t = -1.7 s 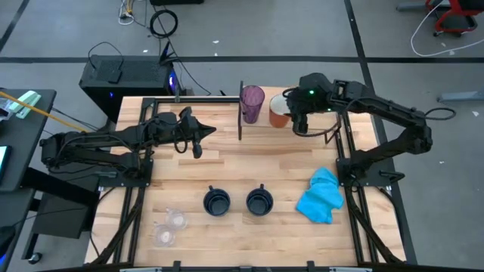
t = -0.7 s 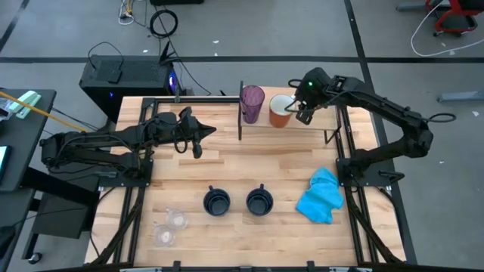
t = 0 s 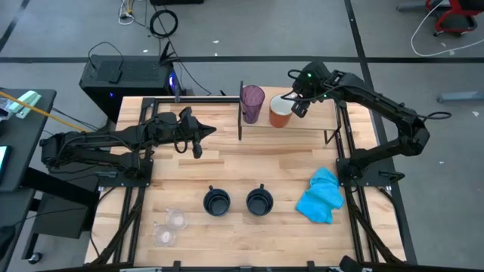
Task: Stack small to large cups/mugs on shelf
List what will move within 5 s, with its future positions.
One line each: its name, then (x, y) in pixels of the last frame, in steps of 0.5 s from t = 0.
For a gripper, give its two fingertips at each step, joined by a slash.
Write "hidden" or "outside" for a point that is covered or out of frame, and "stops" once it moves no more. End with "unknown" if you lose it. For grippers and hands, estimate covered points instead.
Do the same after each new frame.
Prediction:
robot's right gripper: (294, 100)/(298, 93) (292, 98)/(296, 91) (299, 106)/(303, 99) (298, 111)/(301, 106) (297, 120)/(299, 114) (292, 123)/(294, 114) (289, 121)/(291, 113) (286, 119)/(287, 113) (284, 120)/(285, 114) (284, 121)/(286, 114) (291, 109)/(293, 103)

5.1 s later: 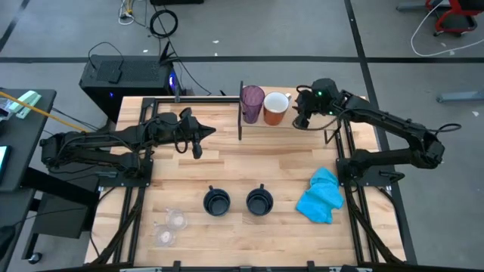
robot's right gripper: (293, 106)/(295, 101) (289, 99)/(292, 94) (288, 95)/(291, 91) (295, 99)/(298, 94) (288, 126)/(290, 120) (279, 154)/(279, 146) (266, 189)/(264, 181) (266, 217)/(262, 208) (267, 220)/(262, 209) (267, 218)/(262, 209) (265, 209)/(264, 206)

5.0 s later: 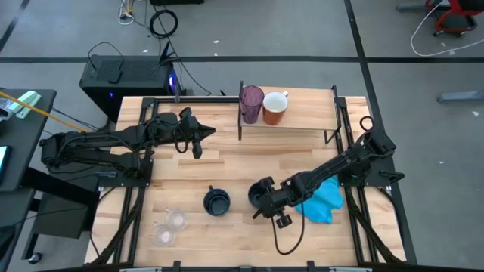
dark navy mug: (261, 195) (268, 189) (279, 168) (289, 148) (295, 132) (298, 120) (303, 109) (299, 101) stops
robot's right gripper: (265, 209)/(264, 206) (271, 202)/(271, 201) (280, 180)/(280, 179) (293, 160)/(293, 159) (297, 140)/(297, 139) (297, 132)/(297, 131) (302, 116)/(302, 115) (298, 106)/(299, 105) (292, 106)/(292, 105) (292, 106)/(292, 104) (293, 106)/(294, 99)

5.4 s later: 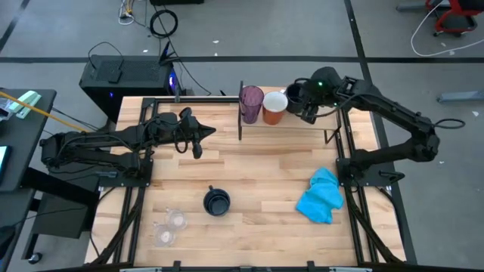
robot's right gripper: (300, 103)/(304, 94) (315, 99)/(320, 91) (311, 103)/(316, 97) (308, 99)/(313, 93) (308, 97)/(312, 92) (302, 104)/(305, 99) (303, 104)/(306, 100) (309, 100)/(313, 95) (307, 102)/(310, 98) (308, 98)/(310, 96) (309, 96)/(311, 94)

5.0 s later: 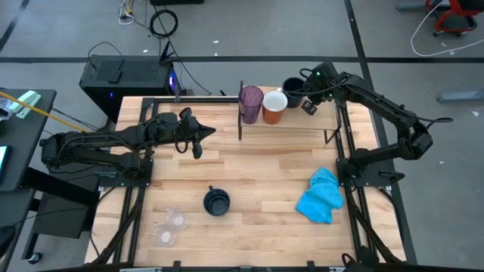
dark navy mug: (216, 202) (216, 202) (216, 202) (216, 202) (220, 203) (223, 203) (228, 204) (233, 204) (237, 204) (247, 200) (258, 195)
robot's left gripper: (216, 129)/(216, 130) (216, 130)/(216, 130) (209, 158)/(209, 158) (202, 176)/(202, 178) (199, 187)/(200, 190) (200, 193)/(201, 196) (214, 198)/(215, 202) (217, 200)/(218, 203) (220, 208)/(220, 211) (232, 202)/(232, 206) (245, 191)/(245, 194)
robot's right gripper: (309, 96)/(311, 94) (315, 102)/(317, 100) (308, 119)/(310, 116) (299, 142)/(300, 138) (293, 156)/(294, 151) stops

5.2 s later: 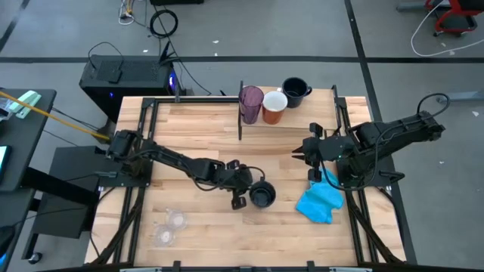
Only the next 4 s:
dark navy mug: (262, 193) (262, 193) (262, 193) (262, 193) (262, 193) (264, 196) (265, 200) stops
robot's left gripper: (249, 187)/(249, 189) (254, 176)/(255, 178) (247, 175)/(247, 175) (236, 174)/(236, 174) (230, 172)/(230, 172) stops
robot's right gripper: (293, 157)/(293, 153) (290, 163)/(290, 159) (277, 175)/(276, 170) (263, 176)/(262, 169) (257, 175)/(256, 169) (267, 181)/(266, 176) (276, 191)/(275, 186) (284, 195)/(282, 188) (280, 202)/(277, 189)

